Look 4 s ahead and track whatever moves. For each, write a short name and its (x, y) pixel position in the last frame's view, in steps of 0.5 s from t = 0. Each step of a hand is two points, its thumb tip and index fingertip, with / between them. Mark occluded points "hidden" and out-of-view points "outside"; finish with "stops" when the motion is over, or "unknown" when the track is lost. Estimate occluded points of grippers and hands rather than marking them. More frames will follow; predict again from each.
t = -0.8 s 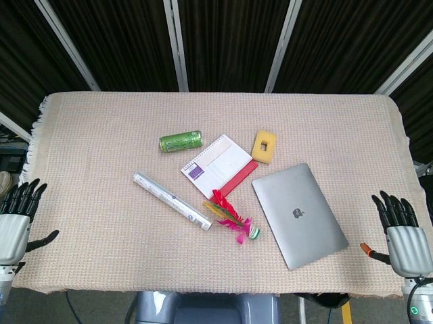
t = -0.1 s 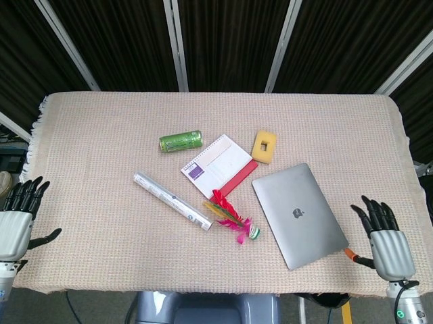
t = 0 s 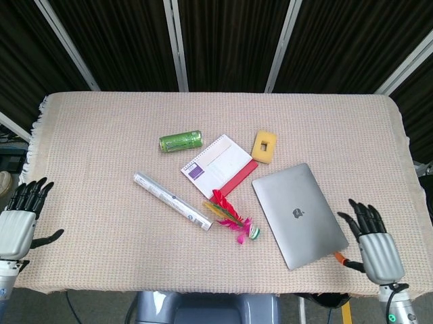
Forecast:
colorful feather shuttlecock: (233, 218) (233, 218) (233, 218) (233, 218) (232, 218) (232, 217) (234, 216) (248, 217) (255, 218)
left robot hand: (63, 230)/(53, 182) (66, 230)/(58, 182) (68, 229)/(60, 181) (68, 228)/(60, 180) (65, 227)/(57, 180) (63, 228)/(55, 180) (63, 228)/(54, 180) (69, 231)/(63, 183) (73, 234)/(68, 186)
right robot hand: (336, 253)/(338, 213) (279, 257)/(275, 234) (257, 245)/(251, 221) (239, 238)/(231, 211) (229, 235)/(221, 205) (224, 227)/(220, 203) (222, 218)/(222, 203) (242, 220)/(245, 211) (272, 231)/(276, 227)

